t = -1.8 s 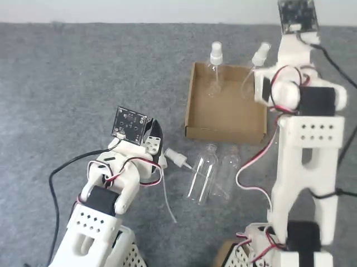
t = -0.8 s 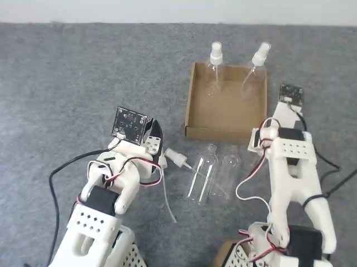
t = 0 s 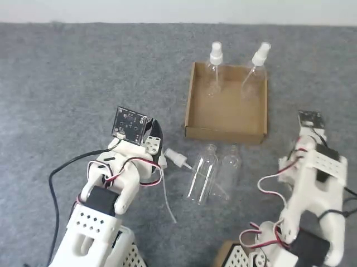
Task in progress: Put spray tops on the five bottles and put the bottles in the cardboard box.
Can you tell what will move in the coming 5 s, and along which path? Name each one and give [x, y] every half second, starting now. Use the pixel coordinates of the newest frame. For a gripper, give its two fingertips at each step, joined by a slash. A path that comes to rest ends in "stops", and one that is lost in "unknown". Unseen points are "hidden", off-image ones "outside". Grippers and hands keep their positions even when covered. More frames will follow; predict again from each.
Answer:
clear plastic bottle: hidden [306, 177] hidden hidden hidden hidden hidden [312, 192] [312, 192] hidden hidden
white spray top with tube: hidden hidden hidden hidden hidden hidden [130, 165] [129, 164] [126, 161] [116, 134] [99, 111]
left gripper: [152, 118]/[156, 120] [153, 119]/[156, 120] [153, 120]/[156, 121] [153, 119]/[156, 121] [148, 117]/[152, 118] [131, 121]/[139, 121] [126, 137]/[141, 138] [127, 142]/[144, 144] [130, 144]/[141, 146] [119, 105]/[131, 107] [92, 78]/[110, 76]
right gripper: [287, 175]/[310, 177] [293, 181]/[316, 178] [292, 175]/[316, 170] [289, 169]/[313, 162] [289, 174]/[313, 165] [290, 177]/[312, 168] [294, 178]/[316, 171] [294, 180]/[317, 173] [294, 172]/[317, 165] [244, 138]/[268, 129] [187, 133]/[210, 121]

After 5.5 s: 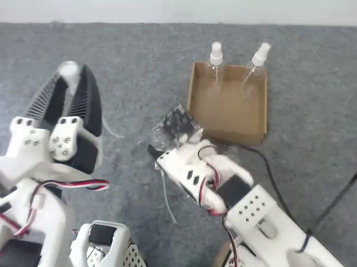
clear plastic bottle: [165, 146] [157, 156] [157, 156] [159, 153] [162, 151] [164, 149] [165, 148] [166, 147] [167, 134] [168, 121] [170, 108]
white spray top with tube: [83, 98] [113, 93] [131, 98] [140, 109] [149, 119] [157, 128] [159, 127] [161, 126] [162, 112] [164, 97] [165, 82]
left gripper: [60, 71]/[85, 65] [96, 65]/[119, 61] [118, 75]/[137, 70] [118, 78]/[139, 75] [118, 80]/[141, 80] [117, 85]/[142, 86] [113, 94]/[139, 95] [109, 103]/[136, 103] [124, 110]/[150, 116] [138, 117]/[163, 130] [152, 125]/[177, 143]
right gripper: [148, 145]/[169, 130] [137, 157]/[155, 137] [137, 158]/[155, 137] [139, 152]/[158, 133] [141, 147]/[161, 129] [144, 142]/[164, 126] [146, 142]/[167, 126] [149, 141]/[169, 125] [148, 127]/[171, 112] [148, 113]/[173, 100] [147, 99]/[175, 87]

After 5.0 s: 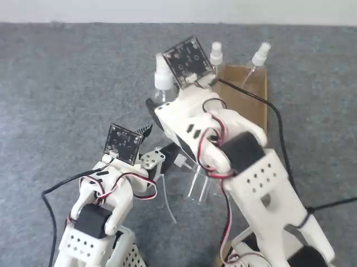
clear plastic bottle: [170, 108] [188, 96] [207, 85] [210, 86] [209, 91] [208, 96] [209, 99] [211, 101] hidden hidden [211, 103]
white spray top with tube: [165, 82] [188, 73] [210, 64] [214, 66] [212, 71] [211, 76] [212, 80] [214, 84] hidden hidden hidden
left gripper: [152, 125]/[177, 143] [144, 121]/[160, 131] [137, 117]/[142, 119] [135, 116]/[139, 117] stops
right gripper: [147, 99]/[175, 87] [170, 84]/[197, 76] [193, 70]/[220, 66] [198, 72]/[223, 68] [198, 78]/[223, 73] [198, 84]/[222, 79] [199, 86]/[222, 81] [200, 87]/[223, 82] [195, 87]/[225, 80] [196, 80]/[228, 74] [203, 65]/[237, 59]

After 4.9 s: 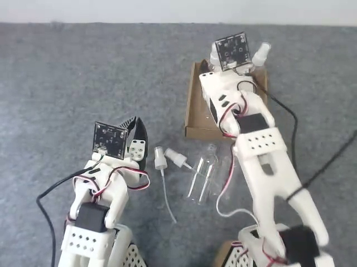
left gripper: [135, 116]/[139, 117] [135, 116]/[139, 117] [135, 116]/[139, 117] [135, 116]/[139, 117] [134, 117]/[138, 117] [133, 120]/[137, 120] [130, 123]/[133, 124] stops
right gripper: [204, 60]/[237, 54] [204, 91]/[239, 82] [211, 125]/[244, 115] [212, 137]/[240, 128] [212, 147]/[237, 138] [214, 150]/[239, 141] [222, 160]/[244, 154] [222, 170]/[244, 166] [254, 171]/[276, 170] [286, 172]/[307, 174] [311, 172]/[333, 177]

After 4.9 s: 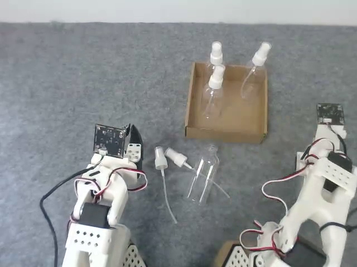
right gripper: [311, 172]/[332, 177] [312, 172]/[333, 177] [309, 174]/[332, 179] [296, 179]/[318, 184] [293, 179]/[314, 184] [290, 187]/[309, 191] [286, 195]/[305, 199] stops

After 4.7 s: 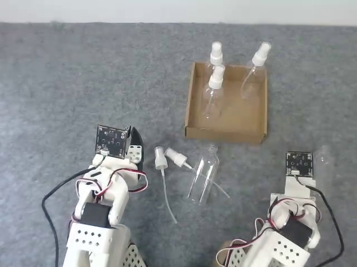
clear plastic bottle: [323, 171] [323, 171] [323, 171] [323, 171] [323, 171] [323, 171] hidden hidden hidden hidden [222, 171]
left gripper: [131, 126]/[134, 126] [131, 126]/[134, 126] [131, 126]/[134, 126] [131, 126]/[134, 127] [131, 126]/[134, 127] [131, 126]/[134, 127] [131, 126]/[134, 127] [131, 126]/[134, 127] [131, 127]/[135, 128] [136, 132]/[140, 133] [142, 147]/[150, 149]
right gripper: [285, 197]/[304, 200] [285, 197]/[304, 200] [285, 197]/[304, 200] [298, 176]/[319, 179] [312, 164]/[335, 168] [326, 166]/[350, 173] [315, 162]/[341, 164] [306, 161]/[331, 160] [297, 155]/[320, 151] [252, 166]/[274, 155] [215, 180]/[233, 165]

